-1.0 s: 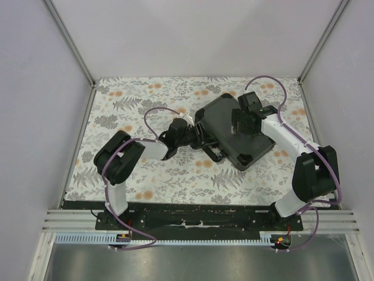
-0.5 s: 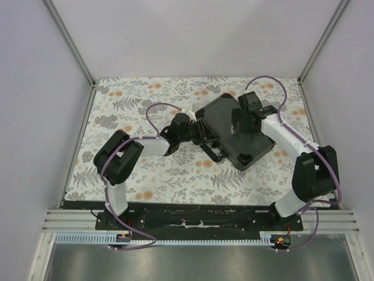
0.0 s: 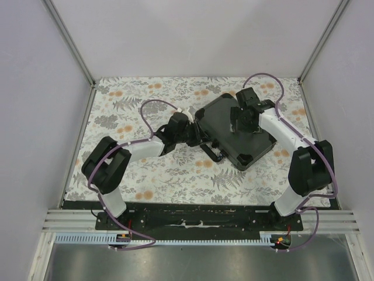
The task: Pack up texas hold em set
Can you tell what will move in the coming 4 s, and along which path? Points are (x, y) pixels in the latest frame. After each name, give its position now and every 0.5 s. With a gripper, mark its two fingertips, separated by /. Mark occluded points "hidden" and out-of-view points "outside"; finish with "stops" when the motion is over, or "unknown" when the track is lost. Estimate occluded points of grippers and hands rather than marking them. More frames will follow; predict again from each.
robot's left gripper: (210, 141)/(211, 141) (211, 151)/(212, 150) (210, 149)/(212, 148) (211, 147)/(213, 146) (212, 147)/(212, 147) (217, 145)/(217, 145) (196, 129)/(208, 129) (147, 140)/(164, 140) (133, 147)/(150, 147)
robot's right gripper: (234, 132)/(253, 133) (232, 119)/(251, 120) (238, 116)/(257, 118) (237, 118)/(254, 120) (234, 118)/(250, 120) (228, 116)/(243, 119) (236, 120)/(254, 124) (275, 126)/(299, 133) (288, 149)/(313, 156)

